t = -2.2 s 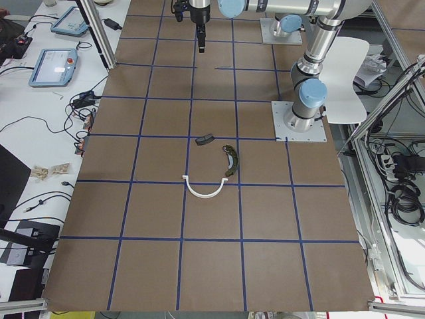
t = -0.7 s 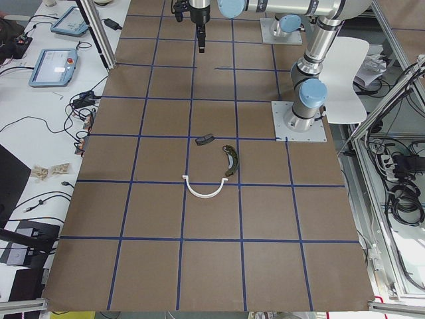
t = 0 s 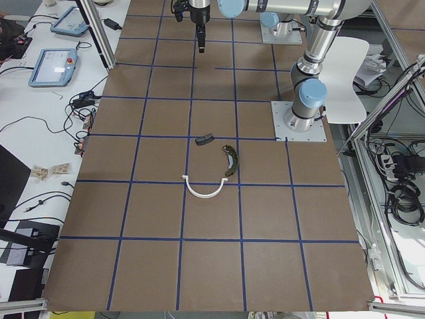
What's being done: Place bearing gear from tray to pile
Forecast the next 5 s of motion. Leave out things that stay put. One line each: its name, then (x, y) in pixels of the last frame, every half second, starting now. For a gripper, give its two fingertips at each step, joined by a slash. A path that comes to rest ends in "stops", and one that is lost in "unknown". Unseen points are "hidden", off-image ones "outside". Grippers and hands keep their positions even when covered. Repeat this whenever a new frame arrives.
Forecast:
robot's left gripper: (202, 53)/(201, 39) (202, 53)/(201, 39) (202, 53)/(201, 40) (202, 53)/(201, 40) (202, 53)/(201, 39) (202, 53)/(201, 40) (202, 53)/(201, 40) (201, 56)/(200, 43) (201, 62)/(200, 49) (199, 75)/(198, 61) (196, 73)/(195, 60)
robot's right gripper: outside outside outside outside outside outside outside (206, 15)/(208, 13) (199, 51)/(201, 49) (197, 62)/(199, 59) (194, 43)/(200, 35)

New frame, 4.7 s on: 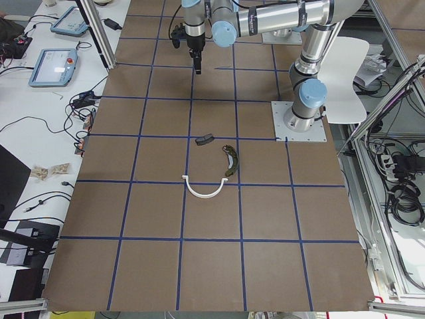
small black bearing gear: hidden hidden hidden (195, 68) (195, 68) (195, 68) (193, 67) (190, 77) (190, 105) (192, 124) (197, 135)
robot's left gripper: (198, 76)/(197, 62) (194, 70)/(193, 57) (191, 63)/(191, 51) (194, 63)/(196, 52) (195, 69)/(197, 58) (194, 70)/(196, 60) (194, 68)/(195, 65) (188, 70)/(189, 67) (186, 100)/(187, 97) (194, 135)/(195, 132) (202, 148)/(203, 144)
robot's right gripper: (195, 62)/(200, 56) (196, 26)/(201, 17) outside outside outside outside outside outside outside outside outside

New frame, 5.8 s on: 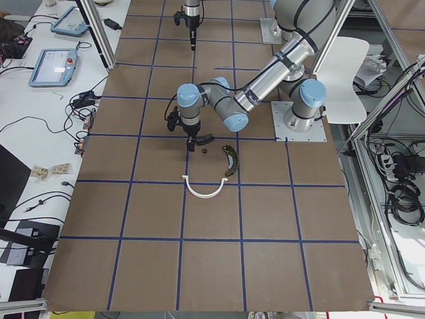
small black bearing gear: hidden hidden hidden hidden hidden hidden hidden (194, 67) (186, 75) (182, 88) (187, 121)
robot's left gripper: (195, 152)/(197, 138) (186, 133)/(190, 117) (184, 105)/(186, 90) (188, 79)/(188, 66) (191, 63)/(193, 51) (197, 67)/(197, 57) (196, 69)/(196, 59) (195, 67)/(195, 63) (190, 66)/(190, 63) (181, 84)/(181, 80) (183, 123)/(184, 119)
robot's right gripper: (194, 46)/(194, 44) (195, 58)/(195, 56) (190, 42)/(190, 35) outside outside outside outside stops

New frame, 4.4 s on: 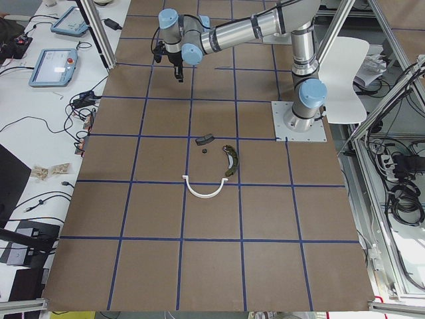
small black bearing gear: (181, 80) (186, 114) (192, 147) (196, 156) (200, 157) (204, 156) stops
robot's left gripper: (182, 78)/(182, 75) (182, 114)/(183, 110) (191, 150)/(192, 146) (200, 155)/(201, 151) (199, 157)/(202, 144) (191, 127)/(194, 111) (194, 75)/(196, 60) (202, 53)/(204, 40) (198, 52)/(199, 38) stops

